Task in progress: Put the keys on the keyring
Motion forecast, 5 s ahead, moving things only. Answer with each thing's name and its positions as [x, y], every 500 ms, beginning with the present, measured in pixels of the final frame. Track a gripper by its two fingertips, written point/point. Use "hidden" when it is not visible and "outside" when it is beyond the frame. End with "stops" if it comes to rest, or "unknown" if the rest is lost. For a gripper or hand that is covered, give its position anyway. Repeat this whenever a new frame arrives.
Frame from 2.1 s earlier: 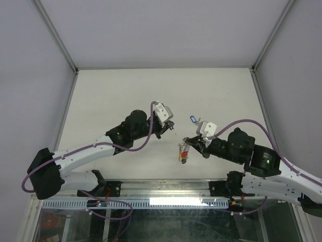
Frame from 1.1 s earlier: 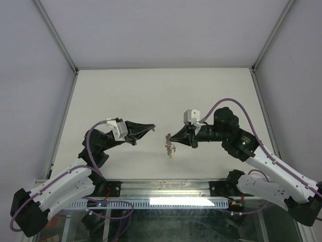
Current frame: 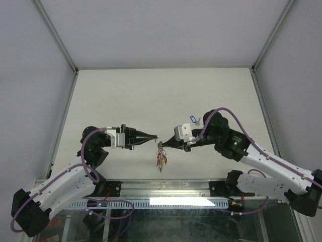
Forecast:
small black-headed key: [155, 139] [157, 141] [158, 144] [157, 146] [156, 149] stops
robot's left gripper: [157, 136]/[157, 137] [158, 141]/[158, 142] [159, 142]/[159, 143] [158, 146]/[158, 146] [158, 147]/[158, 147] [158, 147]/[158, 148] [158, 145]/[158, 146] [158, 147]/[158, 147] [158, 148]/[158, 149] stops
robot's right gripper: [162, 145]/[162, 145] [162, 147]/[162, 147] [160, 148]/[160, 148] [160, 150]/[160, 150] [159, 150]/[159, 150] [159, 151]/[159, 151] [162, 153]/[162, 153] [161, 151]/[161, 151] [159, 149]/[159, 149] stops

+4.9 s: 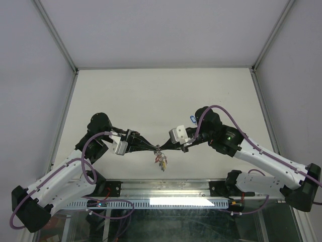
keyring bunch with colored tags: [161, 159] [162, 158] [163, 155] [163, 154] [162, 153] [162, 150] [162, 145] stops
small black-headed key: [156, 150] [156, 150] [157, 150] [157, 147] [157, 145] [158, 141] [159, 136] stops
robot's left gripper: [157, 149]/[157, 150] [158, 149]/[158, 150] [158, 149]/[158, 150] [158, 146]/[158, 147] [159, 144]/[158, 145] [158, 138]/[158, 139] [158, 132]/[158, 137] [157, 131]/[157, 136] [159, 132]/[160, 137] [162, 130]/[162, 134] [162, 131]/[162, 134]
robot's right gripper: [159, 149]/[159, 149] [160, 148]/[160, 148] [162, 147]/[162, 147] [162, 145]/[162, 145] [161, 141]/[161, 141] [161, 137]/[161, 137] [162, 133]/[162, 133] [164, 132]/[164, 132] [164, 132]/[164, 132] stops

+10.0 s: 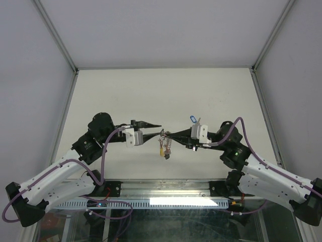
robot's left gripper: [162, 127]/[162, 132] [162, 125]/[163, 131] [160, 122]/[162, 128] [159, 121]/[160, 126] [156, 120]/[158, 126] [156, 117]/[158, 124] [158, 120]/[160, 126] [162, 127]/[163, 135] [164, 129]/[164, 136] stops

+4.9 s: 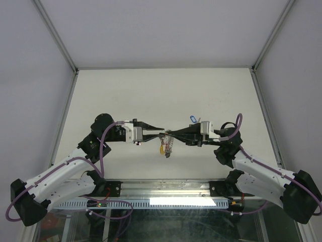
keyring bunch with colored tags: [167, 144] [168, 141] [168, 139] [168, 139] [169, 138] [168, 140] [169, 141] [169, 143] [170, 139] stops
small black-headed key: [162, 136] [163, 133] [162, 131] [164, 130] [164, 131] [163, 132] [163, 134] [164, 134] [164, 132] [165, 130] [167, 129]
robot's left gripper: [165, 130]/[165, 134] [164, 128]/[164, 131] [163, 127]/[164, 130] [162, 126]/[162, 130] [160, 122]/[162, 130] [165, 125]/[166, 132] [167, 127]/[167, 133] stops
robot's right gripper: [166, 132]/[166, 132] [167, 128]/[167, 128] [168, 125]/[168, 125] [169, 125]/[169, 125] [169, 127]/[169, 127] [168, 127]/[168, 127] [168, 129]/[168, 129] [168, 129]/[168, 129] [169, 126]/[169, 126] [170, 125]/[170, 125] [172, 124]/[172, 124]

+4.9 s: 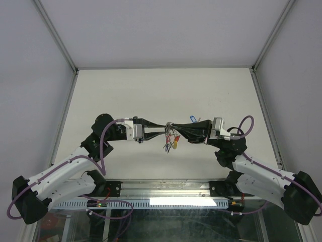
robot's left gripper: [166, 127]/[166, 131] [166, 125]/[167, 132] [167, 125]/[168, 130] [168, 124]/[168, 125] [168, 124]/[168, 125] [169, 123]/[169, 127] [165, 119]/[166, 125] [168, 122]/[169, 125] [170, 124]/[170, 126] [171, 125]/[171, 126] [168, 124]/[168, 125]

